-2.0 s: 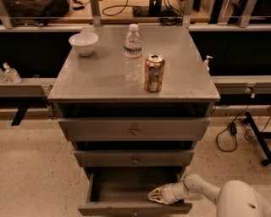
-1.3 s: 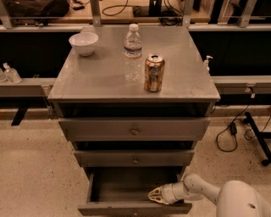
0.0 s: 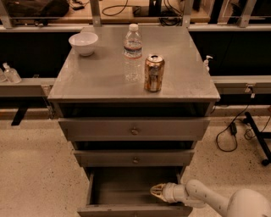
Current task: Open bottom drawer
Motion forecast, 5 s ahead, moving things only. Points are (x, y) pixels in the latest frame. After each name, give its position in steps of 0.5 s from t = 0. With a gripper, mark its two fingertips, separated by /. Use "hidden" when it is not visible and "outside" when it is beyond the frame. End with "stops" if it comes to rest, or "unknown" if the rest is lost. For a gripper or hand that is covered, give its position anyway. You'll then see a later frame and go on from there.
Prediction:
gray drawer with round knob: (135, 193) (135, 193) (135, 193) (135, 193) (135, 193) (135, 195) (135, 197) (135, 199) stops
robot gripper with yellow fingers: (150, 190)/(151, 192) (149, 187)/(150, 189) (147, 189)/(147, 191) (144, 193)/(144, 196) (142, 198)/(142, 200) (141, 201)/(142, 204) (140, 204)/(141, 207) (139, 206)/(140, 208) (140, 202)/(140, 204) (140, 198)/(140, 201) (144, 197)/(145, 200)

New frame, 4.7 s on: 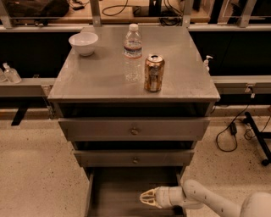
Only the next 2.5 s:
robot gripper with yellow fingers: (140, 197)/(141, 200) (147, 197)/(147, 200) (153, 197)/(153, 200) (169, 202)/(169, 205) (185, 204)/(186, 208) (185, 206)/(186, 211)

